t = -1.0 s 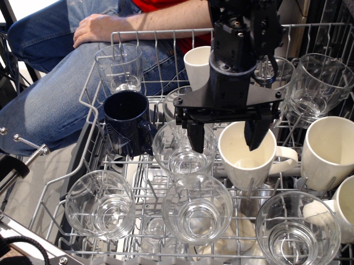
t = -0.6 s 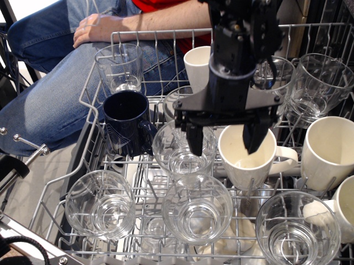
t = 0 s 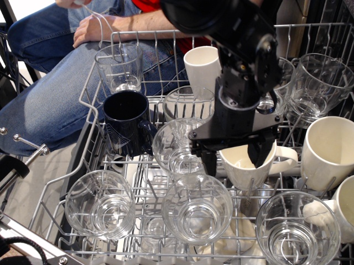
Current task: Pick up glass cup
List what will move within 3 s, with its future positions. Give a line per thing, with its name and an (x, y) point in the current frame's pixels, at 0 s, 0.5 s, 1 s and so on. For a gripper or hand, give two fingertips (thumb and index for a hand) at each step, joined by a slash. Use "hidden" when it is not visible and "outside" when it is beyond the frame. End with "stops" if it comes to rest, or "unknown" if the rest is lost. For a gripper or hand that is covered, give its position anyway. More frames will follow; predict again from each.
clear glass cup: (197, 210) (197, 210) (197, 210) (196, 210) (194, 214) (198, 209) (197, 189)
black robot gripper: (213, 177)/(257, 168) (208, 196)/(251, 185) (204, 215)/(244, 202) (214, 222)/(240, 209) (222, 220)/(231, 213) (224, 211)/(231, 205) (224, 178)/(230, 174)
human hand on the left: outside outside (67, 1)/(64, 3) (73, 1)/(74, 2) (77, 0)/(81, 1) outside outside

